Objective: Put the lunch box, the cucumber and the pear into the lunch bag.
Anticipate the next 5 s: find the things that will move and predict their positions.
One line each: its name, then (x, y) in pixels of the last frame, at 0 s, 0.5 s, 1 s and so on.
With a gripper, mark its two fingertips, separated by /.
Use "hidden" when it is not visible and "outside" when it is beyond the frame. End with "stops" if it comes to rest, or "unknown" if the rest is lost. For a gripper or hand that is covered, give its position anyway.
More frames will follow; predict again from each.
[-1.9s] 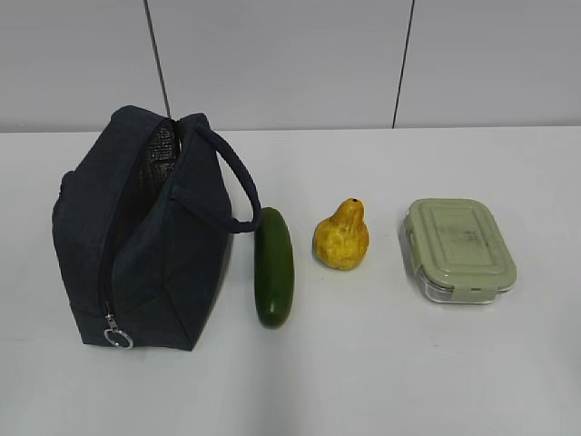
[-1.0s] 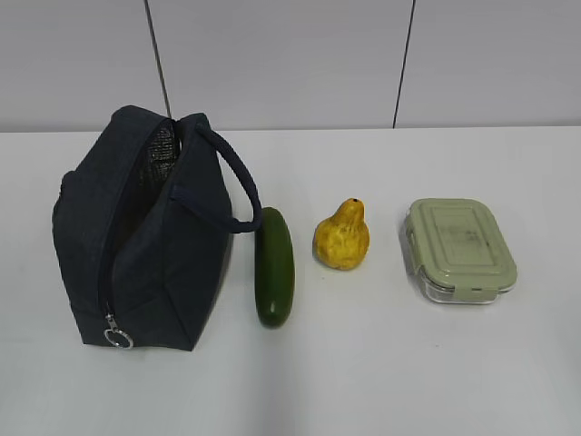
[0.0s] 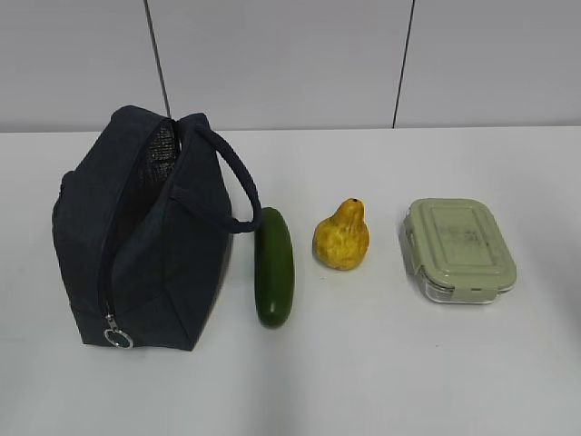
robot's right gripper: outside outside (577, 162)/outside (536, 179)/(572, 183) (527, 169)/(555, 180) (497, 208)/(527, 220) (501, 223)/(531, 238) (494, 219)/(520, 233) (489, 215)/(515, 231) (482, 242)/(508, 259) (474, 243)/(497, 260)

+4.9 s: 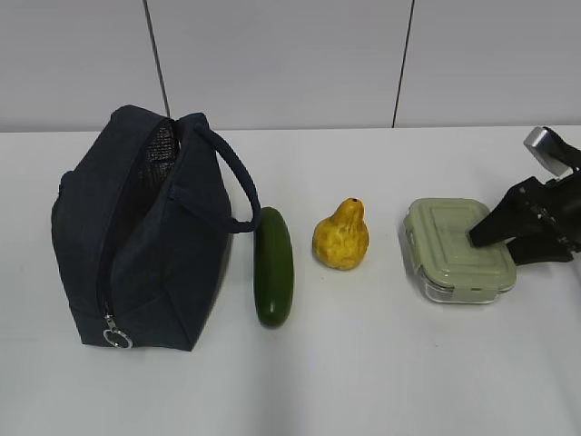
robot's left gripper: outside outside outside outside outside outside outside outside outside outside (3, 185)/(29, 179)
robot's right gripper: (474, 243)/(498, 261) (473, 242)/(496, 259) (474, 241)/(497, 258) (473, 240)/(496, 258) (466, 241)/(489, 258) (469, 245)/(485, 257) stops

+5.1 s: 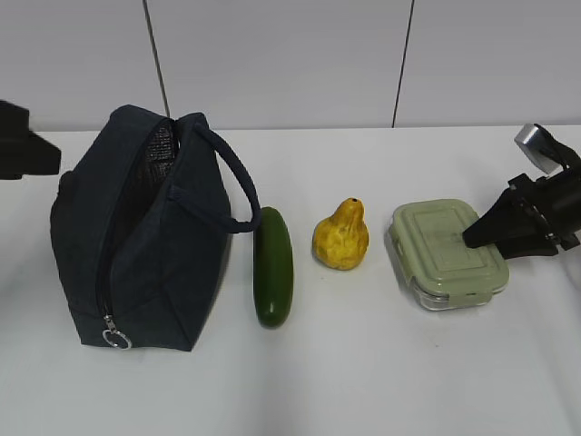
green-lidded lunch box: (448, 253) (448, 253) (448, 253) (447, 250) (451, 217) (455, 184) (460, 152) (458, 119) (371, 114) (328, 100) (295, 94)
dark blue lunch bag: (145, 233) (145, 233) (144, 227) (145, 226) (150, 225) (155, 223) (167, 223) (185, 222) (206, 217) (204, 221) (204, 223)
robot's left gripper: (29, 167)/(54, 162) (83, 169)/(104, 165) (98, 160)/(98, 160) (100, 160)/(100, 159) (117, 157)/(117, 157) (120, 156)/(121, 156) (145, 155)/(145, 155) (173, 152)/(174, 152) (183, 139)/(183, 139) (188, 149)/(188, 149) (189, 152)/(189, 152)
robot's right gripper: (468, 244)/(484, 256) (468, 244)/(483, 255) (468, 243)/(482, 254) (466, 241)/(481, 252) (471, 221)/(487, 232) (475, 185)/(490, 197) (482, 142)/(498, 156) (479, 109)/(495, 125) (396, 100)/(411, 119) (350, 82)/(364, 105) (309, 80)/(328, 99)

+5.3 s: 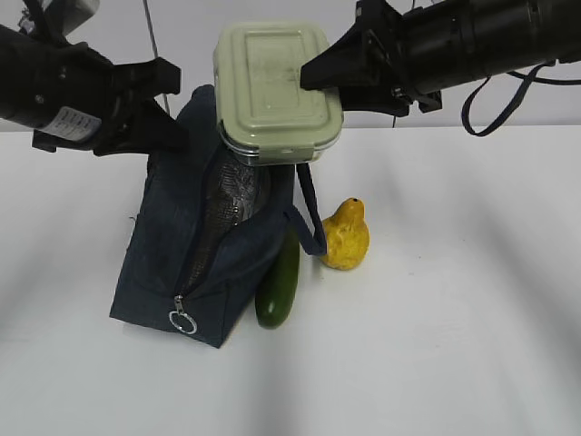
green-lidded lunch box: (278, 93) (262, 139) (276, 169) (278, 174) (269, 181) (238, 192) (229, 212) (230, 247) (222, 254) (212, 252) (199, 252)
green cucumber: (280, 269) (280, 269) (280, 269) (280, 269) (280, 269) (282, 269) (284, 270) hidden hidden (302, 267) (301, 268)
dark blue lunch bag: (204, 223) (191, 214) (188, 213) (186, 210) (194, 209) (216, 205) (220, 214) (224, 229) (208, 232) (186, 232) (177, 234)
robot's left gripper: (187, 145)/(187, 145) (186, 131)/(187, 131) (188, 127)/(188, 127) (197, 117)/(197, 117) (203, 117)/(203, 117) (211, 112)/(211, 112) (213, 115)/(214, 115) (208, 126)/(208, 125) (169, 137)/(169, 137) (142, 147)/(142, 147) (144, 159)/(145, 159)
robot's right gripper: (303, 79)/(323, 98) (284, 124)/(307, 136) (295, 151)/(319, 161) (295, 164)/(319, 174) (289, 162)/(313, 172) (245, 174)/(272, 181) (240, 197)/(268, 205) (235, 192)/(269, 201) (301, 162)/(330, 155) (351, 198)/(377, 187) (341, 222)/(374, 208)

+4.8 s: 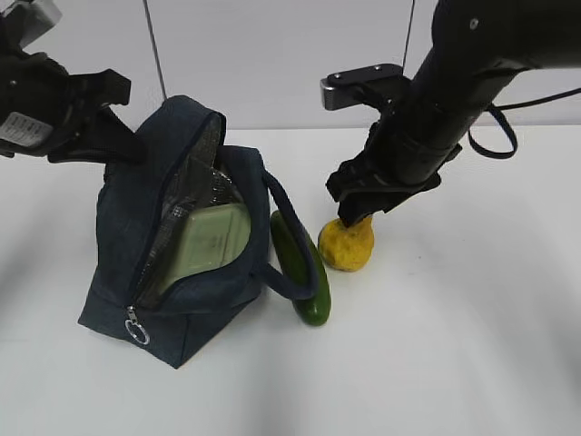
green-lidded lunch box: (202, 252) (195, 252) (195, 253) (195, 253) (195, 253) (195, 253) (195, 253) (195, 253) (195, 253) (189, 252) (189, 252)
yellow pear: (347, 240) (347, 240) (346, 240) (344, 241) (345, 233) (344, 193) (315, 139) (228, 119) (209, 160) (186, 226) (186, 206)
robot's right gripper: (344, 220)/(376, 207) (344, 231)/(377, 218) (335, 218)/(365, 208) (337, 218)/(355, 212) (341, 218)/(358, 213) (349, 166)/(367, 161) (334, 103)/(354, 99) (244, 77)/(264, 79) (223, 129)/(241, 130) (218, 111)/(247, 112) (321, 136)/(351, 126)

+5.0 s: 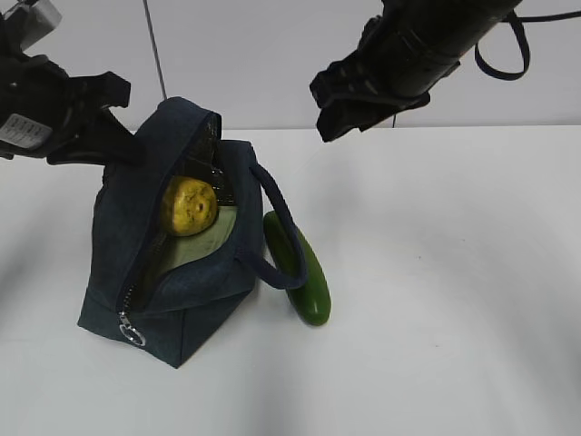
green-lidded lunch box: (189, 252) (184, 251) (170, 254) (161, 257) (161, 257) (161, 257) (161, 257) (161, 257) (161, 257) (162, 256) (168, 253)
yellow pear: (186, 206) (186, 206) (179, 206) stops
green cucumber: (298, 268) (298, 268) (298, 268) (298, 268) (295, 267) (288, 264) (295, 251) (321, 213) (347, 175) (334, 112) (231, 66)
dark blue lunch bag: (174, 234) (171, 235) (158, 237) (148, 239) (148, 239) (147, 240) (147, 240) (147, 240) (147, 240) (149, 239) (159, 236)
robot's left gripper: (143, 160)/(143, 160) (135, 163)/(135, 162) (110, 179)/(110, 179) (76, 184)/(77, 184) (76, 184)/(76, 184) (76, 186)/(77, 186) (79, 186)/(79, 186) (79, 186)/(79, 186) (79, 186)/(80, 186) (81, 185)/(81, 185) (106, 172)/(106, 172)
robot's right gripper: (321, 136)/(351, 126) (343, 247)/(372, 234) (303, 282)/(331, 267) (292, 292)/(321, 278) (293, 301)/(321, 287) (289, 305)/(319, 290) (291, 315)/(320, 300) (307, 311)/(333, 297) (368, 251)/(395, 233) (354, 166)/(387, 153) (241, 136)/(276, 138)

